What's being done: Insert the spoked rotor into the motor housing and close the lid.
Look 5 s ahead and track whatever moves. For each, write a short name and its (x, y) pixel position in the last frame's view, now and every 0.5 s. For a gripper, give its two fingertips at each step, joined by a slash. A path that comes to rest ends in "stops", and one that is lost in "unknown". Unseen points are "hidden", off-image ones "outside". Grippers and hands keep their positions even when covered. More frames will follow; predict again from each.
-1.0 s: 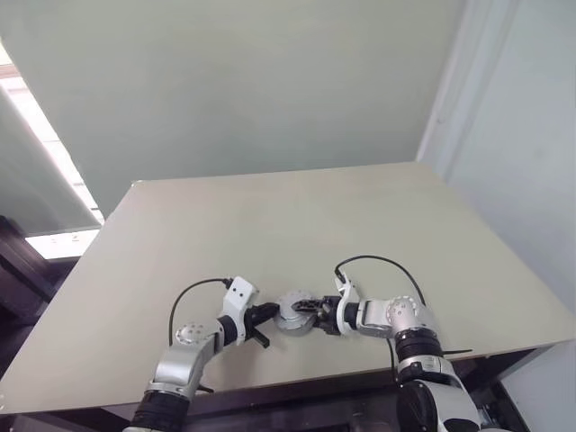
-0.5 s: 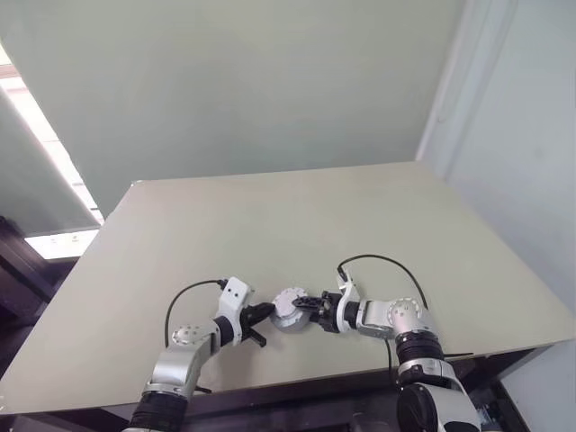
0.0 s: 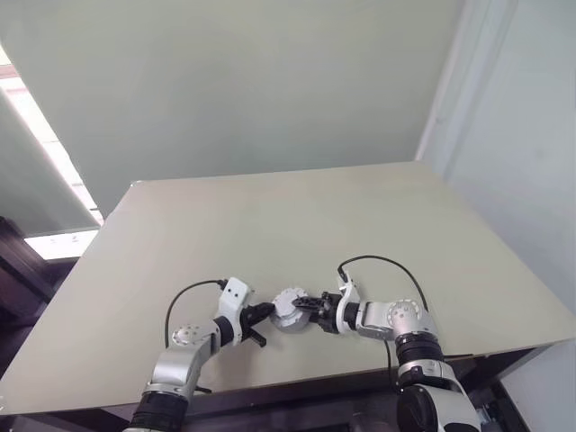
round gray motor housing: (292, 310) (290, 310) (284, 311) (278, 297) (274, 298) (275, 293) (274, 290) (239, 278) (201, 277) stops
left gripper: (275, 306)/(271, 312) (274, 311)/(264, 306) (262, 292)/(254, 301) (267, 285)/(259, 311) (277, 286)/(265, 311) (272, 279)/(264, 304) (268, 277)/(263, 299) (233, 265)/(231, 286) (199, 264)/(197, 282) (199, 262)/(190, 277) (200, 256)/(179, 265)
right gripper: (292, 302)/(297, 317) (291, 302)/(296, 317) (287, 304)/(292, 319) (284, 290)/(288, 307) (279, 291)/(284, 307) (278, 283)/(285, 302) (275, 280)/(286, 301) (275, 287)/(290, 289) (275, 303)/(297, 290) (272, 311)/(293, 290) (276, 307)/(297, 286)

